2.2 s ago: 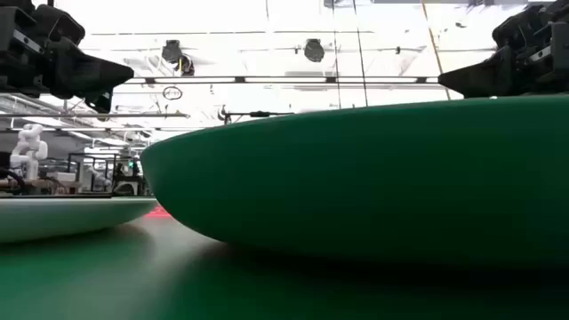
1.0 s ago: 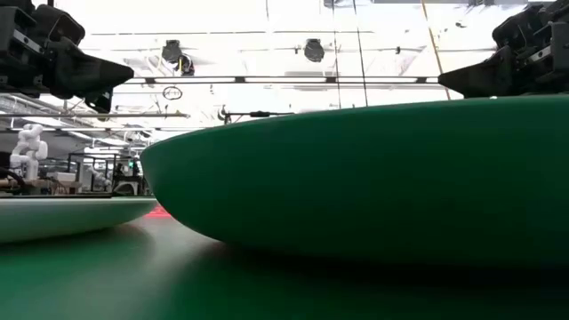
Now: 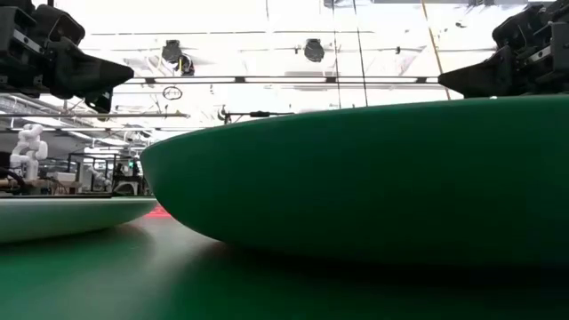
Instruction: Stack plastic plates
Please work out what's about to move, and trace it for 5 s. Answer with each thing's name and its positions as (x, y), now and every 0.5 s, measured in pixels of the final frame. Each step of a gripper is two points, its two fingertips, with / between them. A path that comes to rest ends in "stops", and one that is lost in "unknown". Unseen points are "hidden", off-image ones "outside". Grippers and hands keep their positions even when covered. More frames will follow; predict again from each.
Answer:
robot's left gripper: (129, 72)/(127, 70) (129, 72)/(127, 70) (129, 72)/(127, 70) (129, 72)/(127, 70) (129, 72)/(127, 70) (129, 72)/(127, 70) (130, 72)/(128, 70) (130, 72)/(128, 71) (132, 57)/(130, 55) outside outside
robot's right gripper: (441, 91)/(440, 91) (441, 91)/(440, 91) (441, 91)/(440, 91) (440, 88)/(440, 88) (442, 26)/(441, 26) outside outside outside outside (374, 40)/(374, 40) (411, 61)/(411, 62)

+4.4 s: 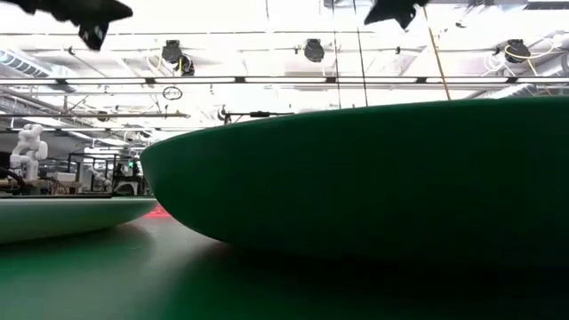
dark green plate: (378, 180) (378, 180) (378, 180) (378, 180) (376, 174) (368, 143) (359, 111) (317, 52) (297, 25) (296, 25) (285, 22)
robot's left gripper: (135, 6)/(134, 4) outside outside outside outside outside outside (171, 2)/outside (180, 34)/outside (195, 43)/(215, 21) (196, 36)/(197, 34)
robot's right gripper: (365, 27)/(365, 28) (403, 58)/(403, 59) (413, 60)/(413, 61) (384, 97)/(382, 107) (368, 187)/(366, 193) (365, 203)/(365, 203) (354, 148)/(354, 148) (341, 82)/(341, 82) (319, 65)/(319, 66) (318, 67)/(319, 68) (314, 62)/(317, 69)

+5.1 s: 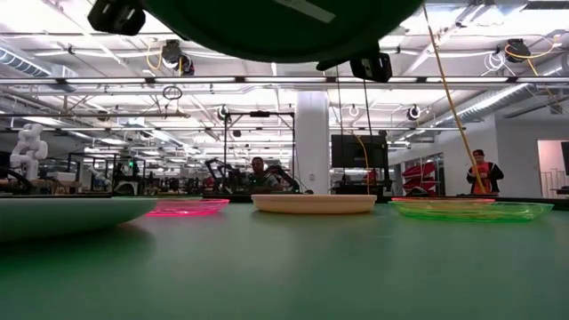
dark green plate: (283, 21) (186, 41) (89, 60) (60, 102) (54, 144) (60, 173) (62, 176) (62, 175) (60, 175) (57, 174) (55, 173)
robot's left gripper: (188, 32)/(190, 31) (128, 25)/(129, 23) (30, 37)/(29, 36) (20, 75)/(19, 74) (8, 119)/(6, 119) (30, 130)/(25, 128) (52, 137)/(49, 135) (59, 166)/(58, 167) (57, 180)/(56, 181) (84, 128)/(84, 126) (120, 56)/(121, 48)
robot's right gripper: (312, 56)/(317, 67) (299, 42)/(317, 76) (297, 40)/(316, 74) (289, 5)/(307, 46) outside/(307, 42) (292, 4)/(309, 45) (340, 6)/(358, 47) outside/(393, 40) outside/(416, 23) outside/(487, 22) outside

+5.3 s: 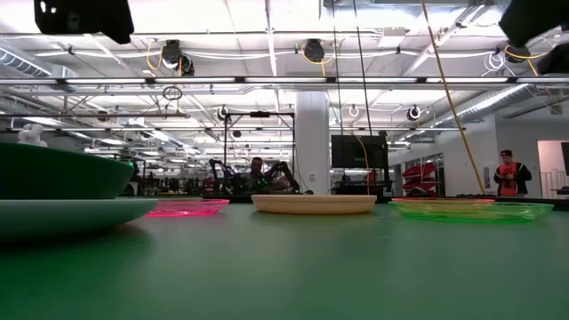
magenta plate: hidden hidden hidden hidden (489, 41) (443, 38) (407, 44) (377, 52) (367, 70) (346, 70) (354, 31)
robot's left gripper: (127, 38)/(130, 28) (122, 34)/(124, 24) (124, 35)/(127, 25) (148, 27)/(154, 17) outside (239, 3)/outside (255, 45)/outside (269, 57)/(289, 29) (259, 71)/(271, 56) (259, 72)/(261, 69) (253, 60)/(256, 57)
robot's right gripper: outside outside outside outside outside (453, 86)/(454, 86) (419, 100)/(419, 100) (401, 103)/(401, 103) (395, 104)/(395, 105) (382, 99)/(383, 100) (392, 75)/(399, 92)

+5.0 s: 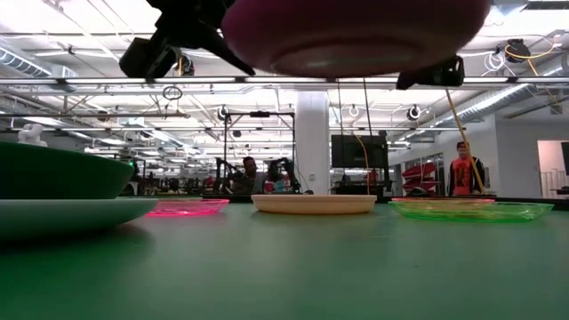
magenta plate: (354, 31) (290, 17) (149, 11) (60, 52) (22, 89) (22, 98) (29, 104) (36, 114) (41, 123) hidden hidden
robot's left gripper: (253, 60)/(256, 57) (216, 29)/(218, 26) (54, 9)/(54, 6) outside outside outside outside outside (54, 116)/(38, 113) (38, 134)/(35, 135) outside
robot's right gripper: (392, 75)/(399, 92) (422, 39)/(428, 67) (451, 37)/(449, 65) (441, 14)/(439, 45) (446, 4)/(446, 38) outside/(447, 32) outside/(440, 32) outside/(437, 33) (420, 4)/(430, 36) (418, 6)/(432, 38) (402, 8)/(417, 39)

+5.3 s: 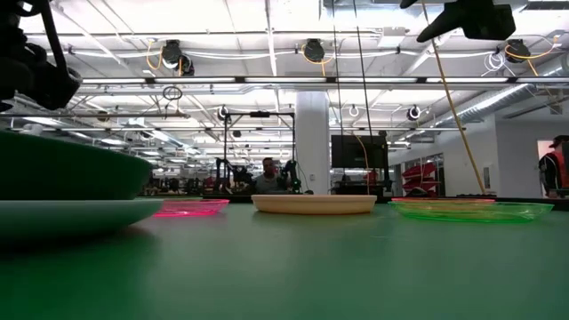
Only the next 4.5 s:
peach plate: (314, 204) (314, 204) (314, 204) (314, 204) (314, 204) (312, 175) (308, 127) (305, 79) (289, 47) (289, 41)
robot's left gripper: outside outside (94, 86)/(104, 80) (113, 75)/(123, 69) (119, 81)/(129, 77) (119, 81)/(127, 77) (124, 79)/(133, 74) (147, 65)/(173, 47) (171, 31)/(197, 8) (199, 37)/(225, 14)
robot's right gripper: (400, 8)/(416, 39) (381, 28)/(399, 54) (371, 108)/(389, 119) (360, 168)/(375, 176) (349, 194)/(363, 199) (358, 206)/(359, 207) (342, 164)/(342, 165) (350, 98)/(350, 98) (345, 75)/(345, 75) (346, 71)/(347, 71)

